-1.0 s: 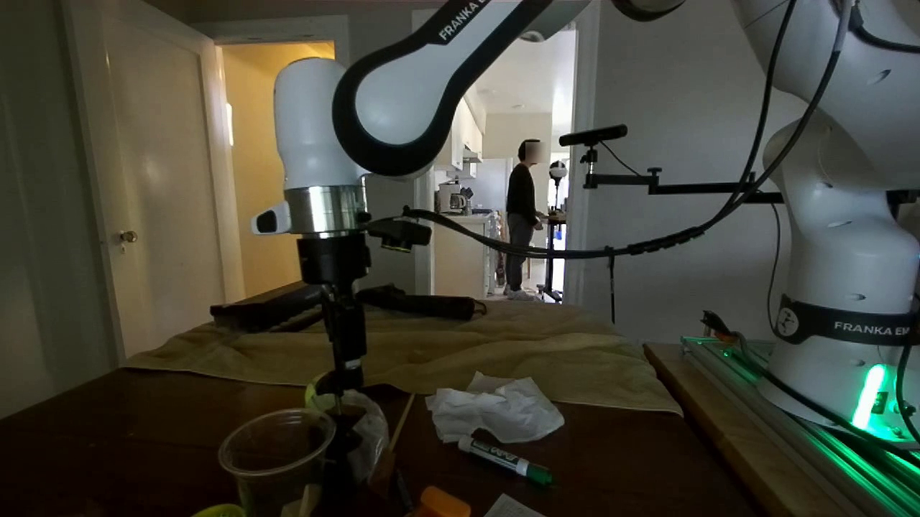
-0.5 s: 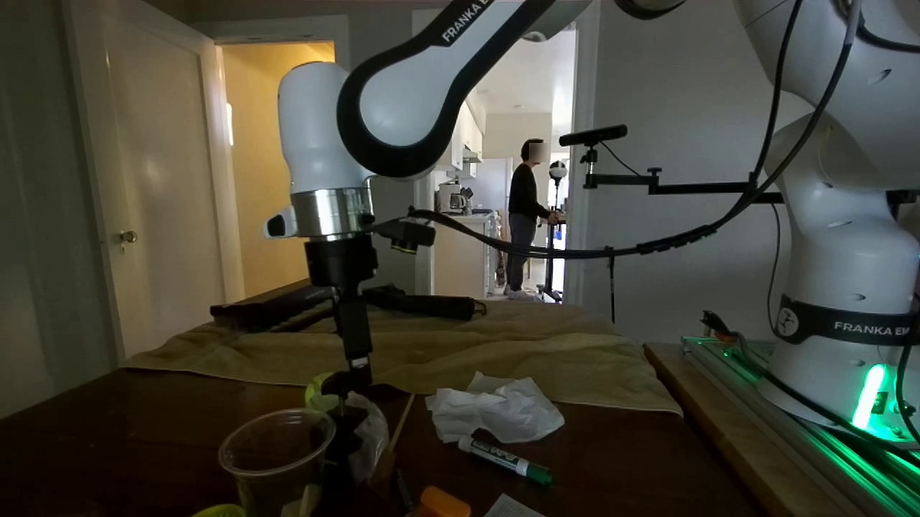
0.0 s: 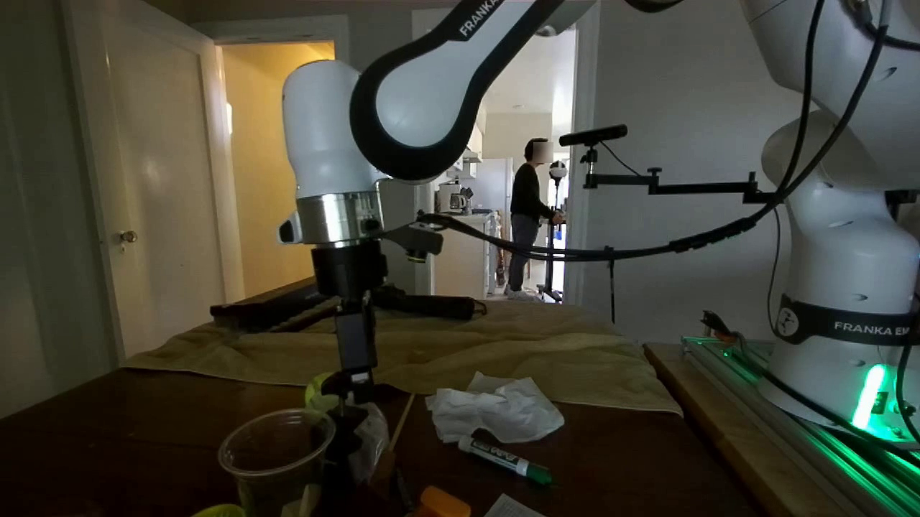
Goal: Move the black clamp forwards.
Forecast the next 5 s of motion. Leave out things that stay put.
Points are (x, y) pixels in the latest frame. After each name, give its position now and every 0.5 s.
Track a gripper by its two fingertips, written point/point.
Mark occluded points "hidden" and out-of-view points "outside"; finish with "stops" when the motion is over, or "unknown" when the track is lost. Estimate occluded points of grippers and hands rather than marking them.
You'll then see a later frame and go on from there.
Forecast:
gripper: (369, 367)/(366, 398) (345, 367)/(314, 403) (355, 367)/(318, 405) (380, 368)/(347, 408) (380, 360)/(346, 399) (377, 370)/(352, 398) (368, 384)/(362, 392) (363, 393)/(363, 394) (367, 371)/(357, 391) (379, 342)/(373, 374) (396, 315)/(399, 335)

